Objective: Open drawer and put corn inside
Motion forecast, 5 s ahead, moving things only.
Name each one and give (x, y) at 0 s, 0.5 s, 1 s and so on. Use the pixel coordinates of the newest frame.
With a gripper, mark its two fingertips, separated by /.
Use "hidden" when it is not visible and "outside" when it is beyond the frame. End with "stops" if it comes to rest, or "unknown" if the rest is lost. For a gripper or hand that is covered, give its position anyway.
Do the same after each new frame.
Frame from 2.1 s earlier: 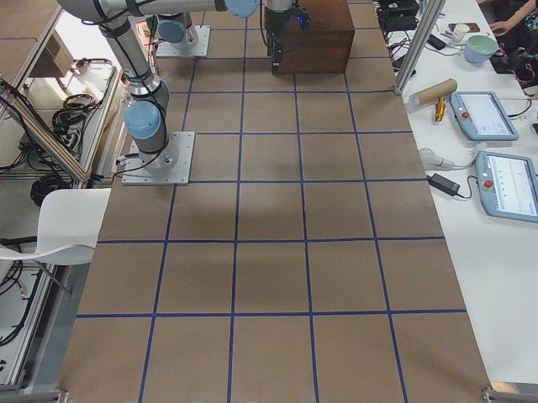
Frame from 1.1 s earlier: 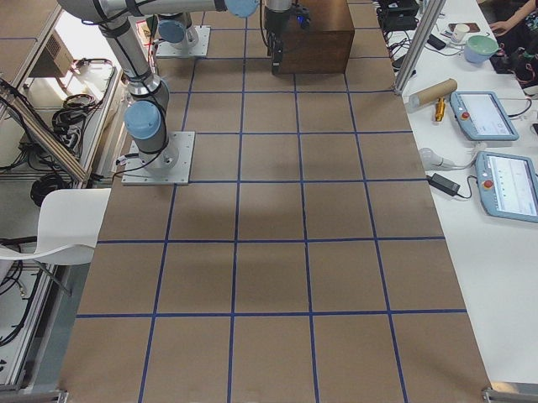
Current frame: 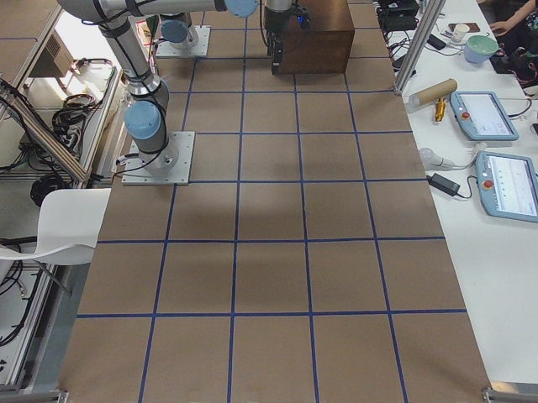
robot's left gripper: outside outside outside outside outside/(295, 0) outside/(302, 2) (300, 6)/(302, 7) (300, 10)/(302, 10) stops

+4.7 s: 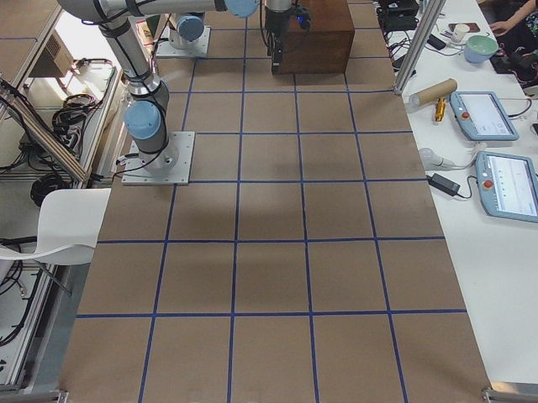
robot's left gripper: (299, 14)/(302, 15) (298, 11)/(300, 13) (296, 8)/(299, 9) (293, 4)/(296, 6) (291, 1)/(295, 3) outside/(294, 1) outside outside outside outside outside/(291, 6)

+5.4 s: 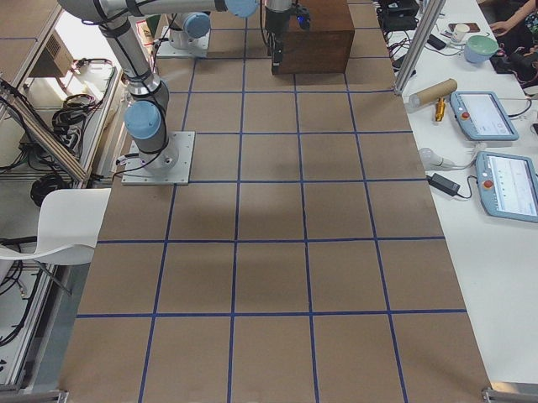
robot's left gripper: (290, 2)/(289, 9) (289, 3)/(289, 10) (289, 6)/(289, 9) (289, 6)/(289, 9) (291, 3)/(291, 6) outside outside outside outside outside outside

